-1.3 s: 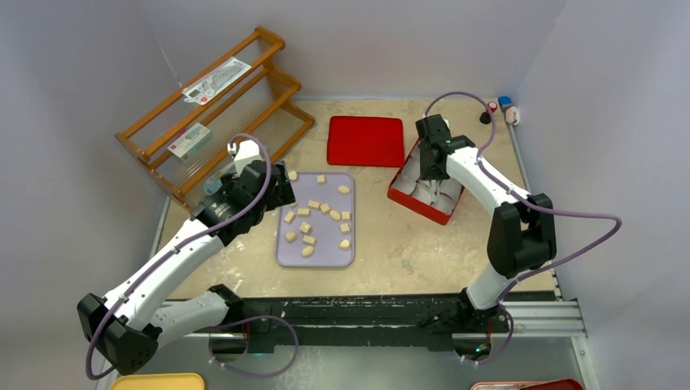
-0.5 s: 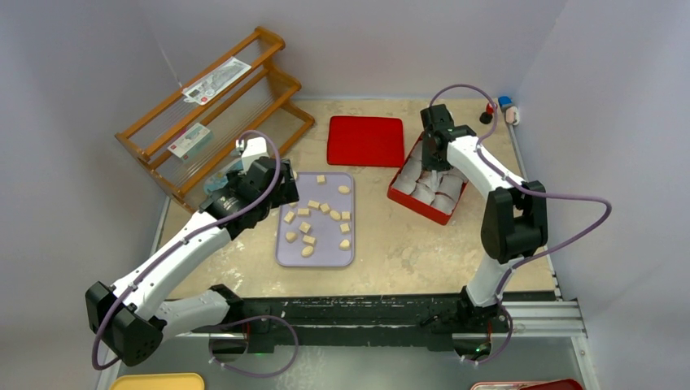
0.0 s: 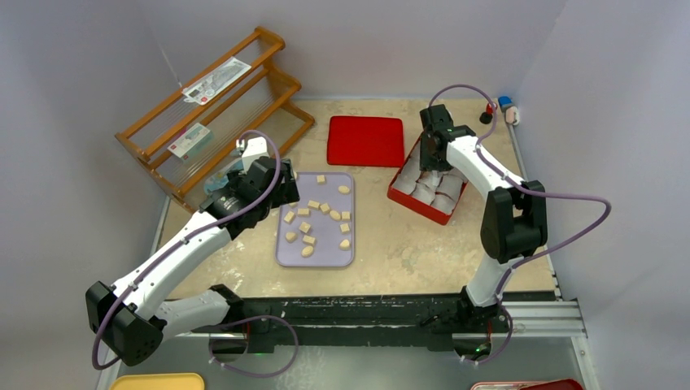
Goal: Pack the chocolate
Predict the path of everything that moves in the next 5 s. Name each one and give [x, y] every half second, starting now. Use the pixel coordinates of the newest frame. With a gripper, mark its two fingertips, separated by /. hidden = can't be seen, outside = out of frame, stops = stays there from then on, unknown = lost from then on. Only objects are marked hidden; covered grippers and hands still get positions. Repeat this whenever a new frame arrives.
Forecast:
metal tongs: [434, 168] [413, 175] [392, 182] [367, 192] [359, 201] [351, 209] [345, 214] stops
robot's left gripper: [255, 194]/[290, 187] [256, 194]/[291, 187] [256, 195]/[291, 188] [249, 198]/[285, 189] [246, 201]/[281, 192] stops
robot's right gripper: [429, 169]/[439, 169] [430, 167]/[440, 167] [415, 161]/[424, 159] [368, 199]/[375, 195] [349, 215]/[356, 210] [346, 217]/[354, 211] [347, 220]/[356, 213] [347, 223]/[354, 217] [350, 222]/[357, 216] [349, 217]/[356, 212] [349, 215]/[356, 210]

